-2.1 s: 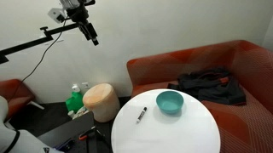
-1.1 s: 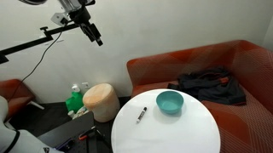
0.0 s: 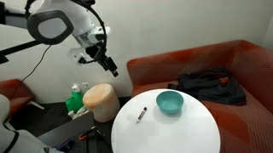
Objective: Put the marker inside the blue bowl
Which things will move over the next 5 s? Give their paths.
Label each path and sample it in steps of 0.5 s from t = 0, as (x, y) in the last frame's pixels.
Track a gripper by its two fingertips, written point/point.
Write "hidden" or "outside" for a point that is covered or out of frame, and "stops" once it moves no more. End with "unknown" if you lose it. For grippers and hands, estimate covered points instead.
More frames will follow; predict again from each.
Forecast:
gripper: (117, 75)/(108, 70) (125, 90)/(116, 83) (125, 90)/(116, 83) (127, 98)/(118, 92) (130, 107)/(120, 102) (133, 114)/(123, 109) (139, 113)/(129, 109) (144, 114)/(134, 109) (146, 116)/(136, 111) (146, 117)/(138, 113) (144, 116)/(141, 115)

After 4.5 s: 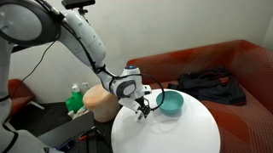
black and white marker: (141, 115) (141, 113) (141, 111) (141, 107) (142, 100) (145, 98) (149, 97) (156, 95) (162, 96) (167, 100) (171, 104)
gripper: (146, 117)/(137, 113) (144, 116)/(141, 115) (144, 116)/(141, 115) (141, 109)/(139, 108) (143, 101)/(141, 100) (144, 101)/(142, 99) (148, 97)/(148, 95) (156, 95)/(156, 93) (162, 97)/(162, 95) (165, 100)/(165, 98) (166, 102)/(166, 96)

